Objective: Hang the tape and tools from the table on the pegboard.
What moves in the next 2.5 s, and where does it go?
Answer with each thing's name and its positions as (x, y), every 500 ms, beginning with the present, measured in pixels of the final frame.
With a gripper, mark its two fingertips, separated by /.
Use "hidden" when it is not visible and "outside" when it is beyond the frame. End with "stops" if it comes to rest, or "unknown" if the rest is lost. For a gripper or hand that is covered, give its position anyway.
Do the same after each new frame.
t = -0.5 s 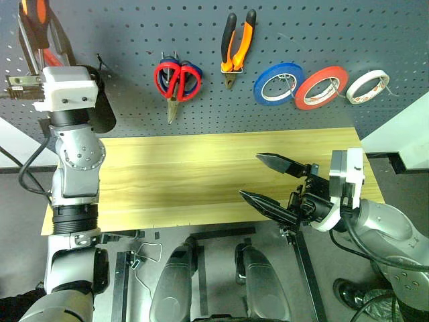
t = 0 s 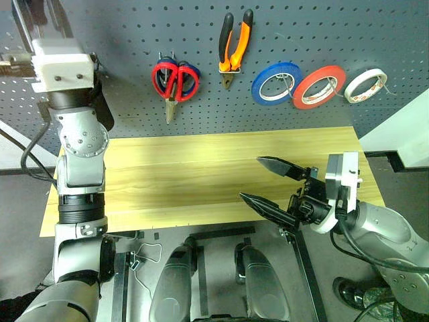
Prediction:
orange and black screwdriver: (51, 30) (58, 48) (78, 79) (100, 94) (123, 117) (135, 129)
left gripper: (48, 0)/(19, 0) (55, 16)/(32, 19) (61, 11)/(0, 11) (144, 31)/(77, 43) (193, 151)/(146, 150) (199, 229)/(168, 215)
right gripper: (256, 158)/(239, 193) (258, 160)/(241, 195) (259, 160)/(241, 195) (261, 151)/(244, 190) (266, 179)/(246, 207) (274, 201)/(251, 215)

